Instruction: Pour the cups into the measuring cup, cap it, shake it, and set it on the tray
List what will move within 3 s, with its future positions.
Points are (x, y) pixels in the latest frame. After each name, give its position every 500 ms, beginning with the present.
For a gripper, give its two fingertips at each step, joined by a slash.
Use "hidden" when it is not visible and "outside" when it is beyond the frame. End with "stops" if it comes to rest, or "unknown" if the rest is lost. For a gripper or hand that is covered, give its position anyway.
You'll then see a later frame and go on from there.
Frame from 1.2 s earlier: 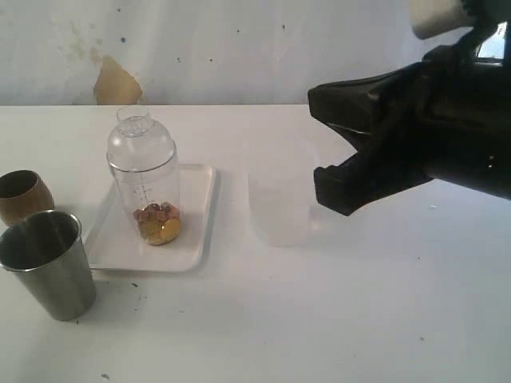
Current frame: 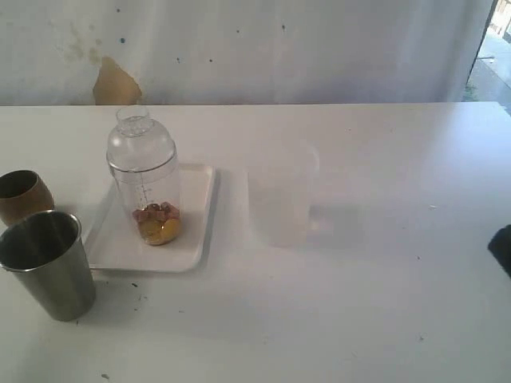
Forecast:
robot's right gripper: (494, 236)/(494, 236) outside outside outside stops

